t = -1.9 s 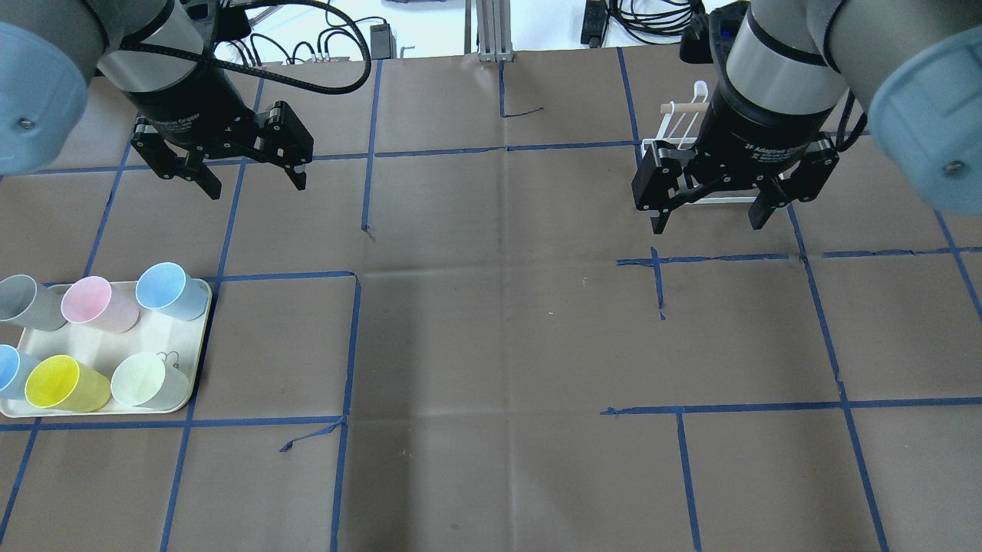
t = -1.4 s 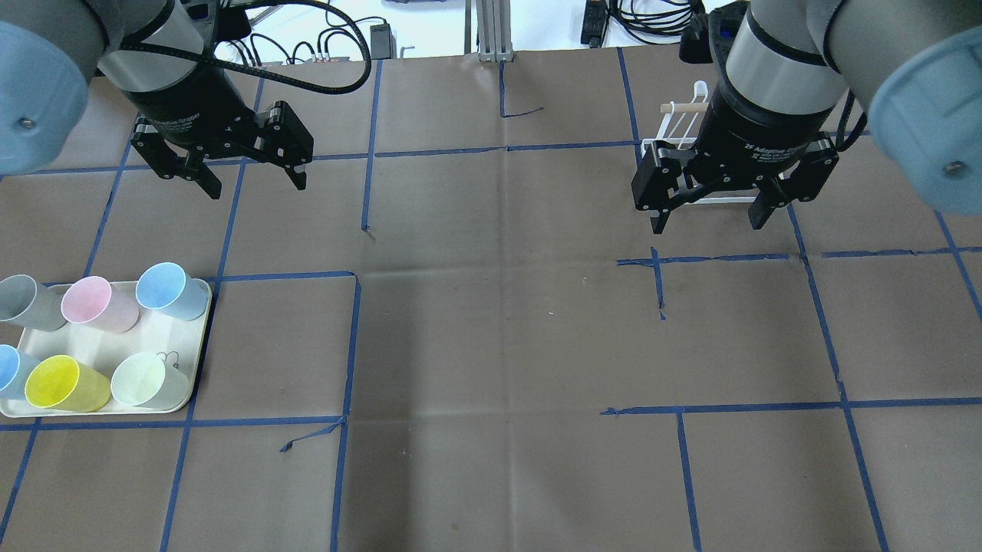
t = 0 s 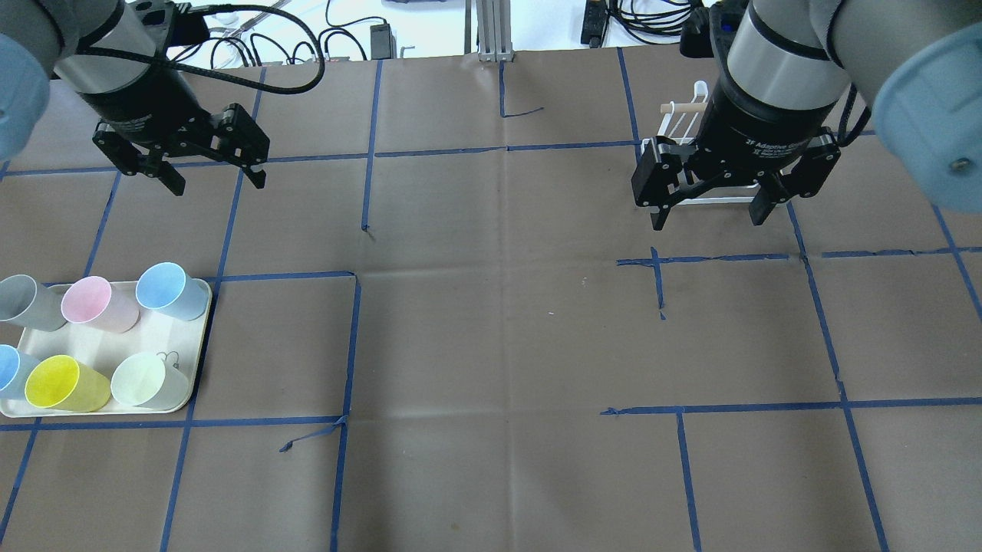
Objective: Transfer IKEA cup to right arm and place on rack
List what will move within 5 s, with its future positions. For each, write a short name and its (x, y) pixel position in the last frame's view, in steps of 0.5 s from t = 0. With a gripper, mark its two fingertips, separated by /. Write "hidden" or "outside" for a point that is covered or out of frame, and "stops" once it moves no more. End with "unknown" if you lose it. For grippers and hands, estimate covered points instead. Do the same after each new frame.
light blue cup: (170, 291) (170, 291) (170, 291) (170, 291) (170, 291) (170, 291) (170, 294) (163, 294) (144, 278) (119, 228) (141, 164)
robot's left gripper: (184, 191)/(258, 184) (112, 216)/(177, 215) (128, 245)/(188, 245) (165, 274)/(220, 272) (168, 293)/(222, 290) (164, 311)/(217, 305) (160, 308)/(210, 303) (177, 302)/(193, 301) (172, 280)/(174, 280) (139, 226)/(141, 226) (161, 163)/(162, 163)
robot's right gripper: (658, 223)/(748, 220) (658, 223)/(748, 220) (658, 225)/(748, 222) (658, 227)/(747, 223) (657, 227)/(747, 224) (657, 227)/(747, 224) (657, 227)/(746, 224) (657, 227)/(746, 223) (656, 227)/(746, 224) (656, 226)/(746, 223) (621, 200)/(706, 202)

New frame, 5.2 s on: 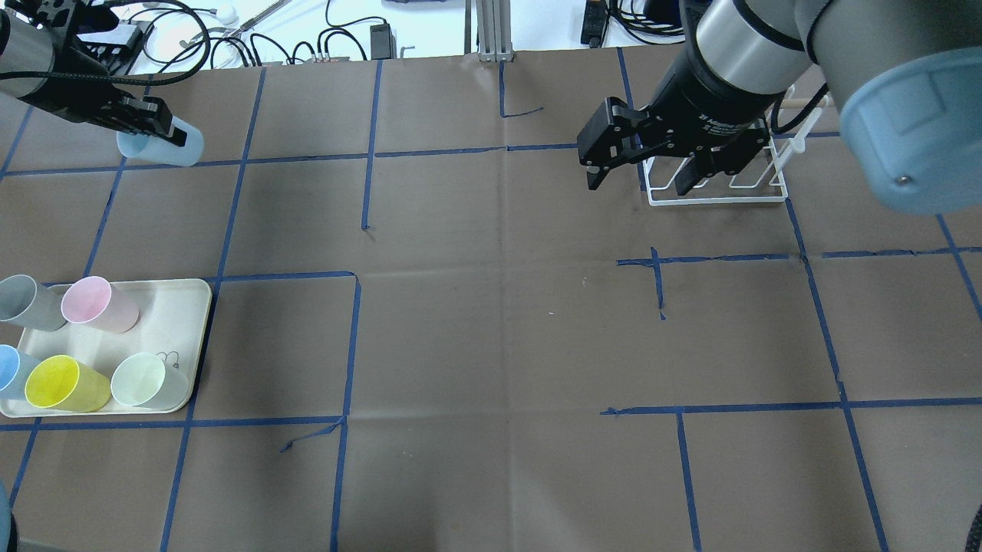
light blue cup: (160, 143) (236, 93) (327, 80) (365, 107) (403, 134) (431, 147) (457, 155) stops
robot's left gripper: (182, 141)/(183, 141) (253, 95)/(254, 95) (341, 88)/(342, 89) (393, 125)/(394, 126) (418, 151)/(419, 152) (448, 162)/(449, 163) (474, 171)/(475, 173) stops
robot's right gripper: (595, 184)/(675, 190) (548, 182)/(611, 201) (531, 151)/(578, 192) (529, 146)/(559, 201) (534, 157)/(554, 214) (560, 157)/(576, 217) (549, 143)/(560, 206) (528, 149)/(541, 210) (519, 144)/(531, 205) (514, 128)/(525, 190) (491, 133)/(504, 194)

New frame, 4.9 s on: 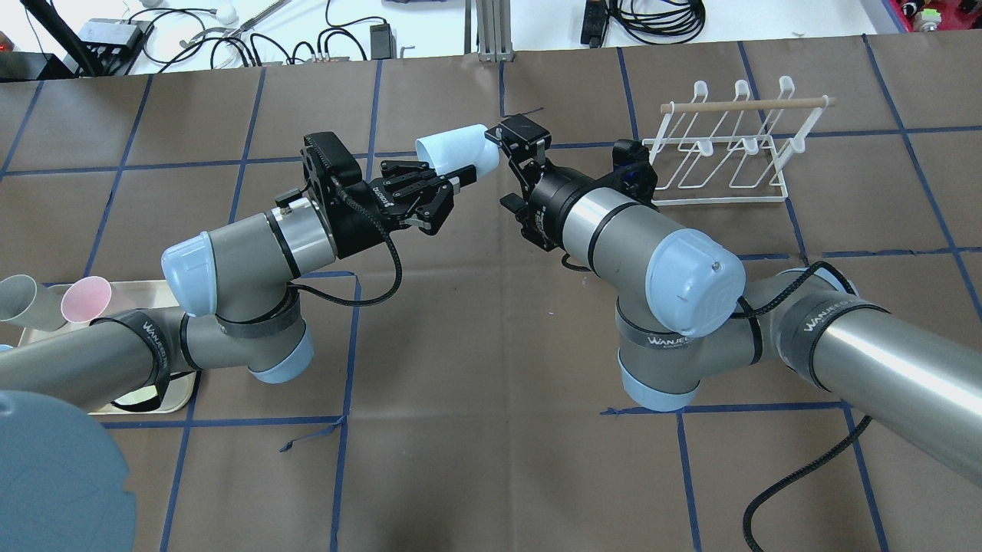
light blue cup: (457, 153) (457, 153) (457, 153) (457, 153) (458, 157) (459, 158) (460, 160) (467, 161) (492, 141) (551, 109) (622, 78)
robot's left gripper: (474, 169)/(475, 170) (474, 168)/(475, 170) (474, 169)/(476, 170) (474, 168)/(475, 170) (475, 169)/(476, 170) (462, 156)/(480, 171) (420, 145)/(448, 162) (355, 156)/(389, 170) (318, 151)/(353, 157) (297, 131)/(335, 120) (290, 138)/(341, 117)
robot's right gripper: (494, 134)/(506, 195) (476, 126)/(491, 188) (457, 128)/(474, 189) (454, 124)/(471, 184) (454, 132)/(467, 177) (454, 133)/(466, 175) (454, 133)/(466, 175) (461, 133)/(472, 175) (479, 120)/(490, 163) (551, 74)/(568, 113) (603, 54)/(637, 74)

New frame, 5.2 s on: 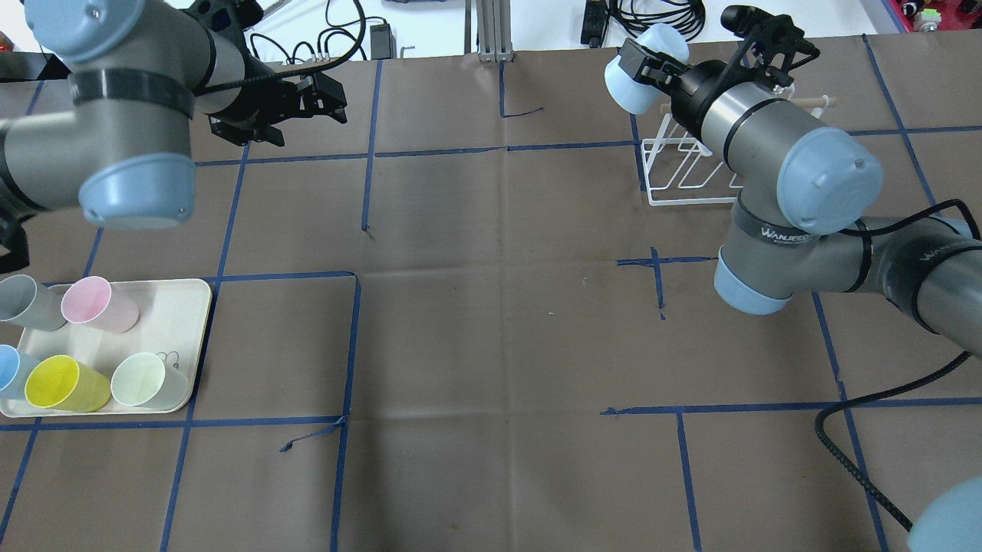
light blue cup: (644, 69) (686, 51) (713, 35) (710, 40) (705, 50) (701, 64) (698, 76) (693, 102) stops
robot's left gripper: (284, 139)/(341, 118) (246, 170)/(318, 153) (221, 188)/(300, 176) (219, 202)/(297, 191) (219, 208)/(297, 198) (219, 210)/(297, 200) (210, 225)/(286, 217) (161, 280)/(235, 273) (101, 338)/(174, 333) (73, 350)/(141, 346) (114, 375)/(177, 372)
robot's right gripper: (627, 47)/(664, 62) (684, 30)/(727, 37) (693, 18)/(737, 18) (690, 20)/(733, 16) (684, 42)/(724, 38) (681, 53)/(720, 50) (680, 65)/(719, 62) (672, 67)/(721, 63) (670, 57)/(725, 52) (676, 14)/(736, 8) (618, 8)/(677, 9)

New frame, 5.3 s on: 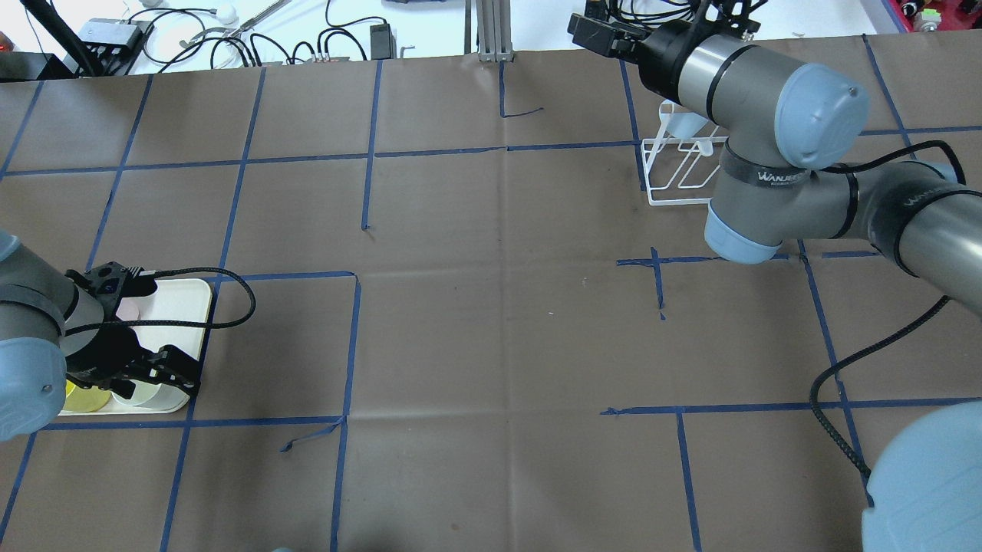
off-white cup: (150, 382) (150, 382) (150, 382) (150, 382) (141, 382) (103, 353) (132, 266) (178, 170) (225, 74) (295, 89) (367, 111)
robot's left gripper: (135, 393)/(195, 390) (136, 384)/(196, 382) (141, 378)/(199, 377) (145, 381)/(196, 380) (154, 385)/(172, 385) (129, 354)/(131, 354) (79, 252)/(81, 252) (149, 132)/(150, 132) (230, 71)/(231, 71) (293, 84)/(294, 85) (371, 125)/(371, 126)
robot's right gripper: (572, 23)/(623, 36) (536, 60)/(574, 91) (530, 73)/(564, 110) (530, 80)/(562, 120) (531, 82)/(561, 123) (531, 83)/(561, 124) (531, 83)/(561, 124) (530, 82)/(561, 123) (520, 81)/(547, 128) (511, 67)/(530, 123) (517, 43)/(524, 107)

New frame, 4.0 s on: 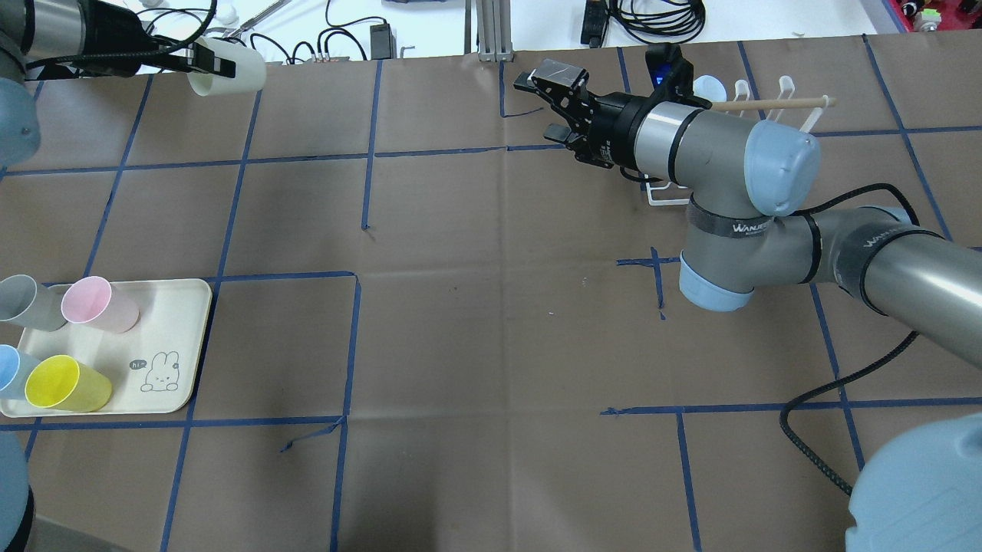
off-white cup: (227, 69) (299, 90) (371, 112) (397, 128) (404, 143) (409, 149) (411, 144) (416, 145) stops
robot's left gripper: (233, 71)/(234, 71) (297, 86)/(298, 86) (374, 128)/(375, 128) (417, 166)/(418, 167) (414, 174)/(415, 175) (410, 167)/(410, 168) (416, 162)/(417, 163) (422, 164)/(423, 164) stops
robot's right gripper: (520, 81)/(546, 128) (510, 66)/(529, 122) (517, 43)/(523, 107) (512, 57)/(508, 121) (508, 80)/(505, 140) (493, 91)/(491, 150) (478, 91)/(478, 149) (455, 94)/(458, 150) (450, 97)/(453, 152) (437, 97)/(441, 153) (429, 103)/(434, 158)

